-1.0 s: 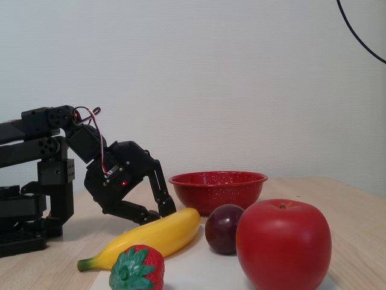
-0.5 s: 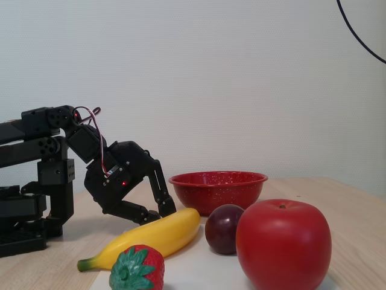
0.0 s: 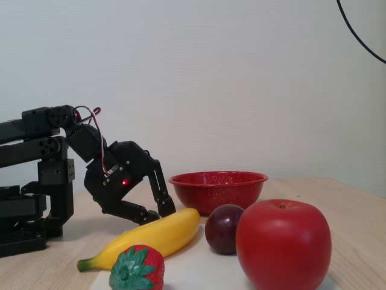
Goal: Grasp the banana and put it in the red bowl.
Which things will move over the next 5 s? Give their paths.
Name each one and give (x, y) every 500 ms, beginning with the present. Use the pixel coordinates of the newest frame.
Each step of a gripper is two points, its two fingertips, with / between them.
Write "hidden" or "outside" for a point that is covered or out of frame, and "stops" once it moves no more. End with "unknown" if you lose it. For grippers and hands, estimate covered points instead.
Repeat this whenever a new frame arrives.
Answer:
yellow banana: (150, 240) (150, 240) (150, 240) (150, 240) (150, 240) (150, 240) (150, 240) (150, 240) (148, 240) (141, 240) (128, 199)
black robot gripper: (160, 225)/(170, 222) (134, 217)/(144, 213) (126, 208)/(144, 207) (118, 199)/(145, 201) (114, 194)/(153, 198) (124, 206)/(185, 207) (126, 222)/(191, 224) (131, 234)/(193, 237) (134, 238)/(189, 244) (141, 237)/(182, 244) (136, 196)/(174, 201)

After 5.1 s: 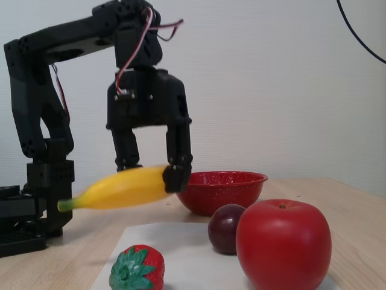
yellow banana: (125, 188) (159, 150) (185, 141) (224, 144) (225, 161) (213, 169) (208, 173) stops
black robot gripper: (134, 185)/(173, 191) (157, 144)/(199, 146) (178, 140)/(214, 134) (214, 151)/(239, 133) (216, 169)/(238, 151) (202, 174)/(227, 158) (196, 153)/(212, 145) (186, 128)/(194, 123) (182, 142)/(190, 135) (190, 177)/(197, 169) (185, 202)/(193, 193)

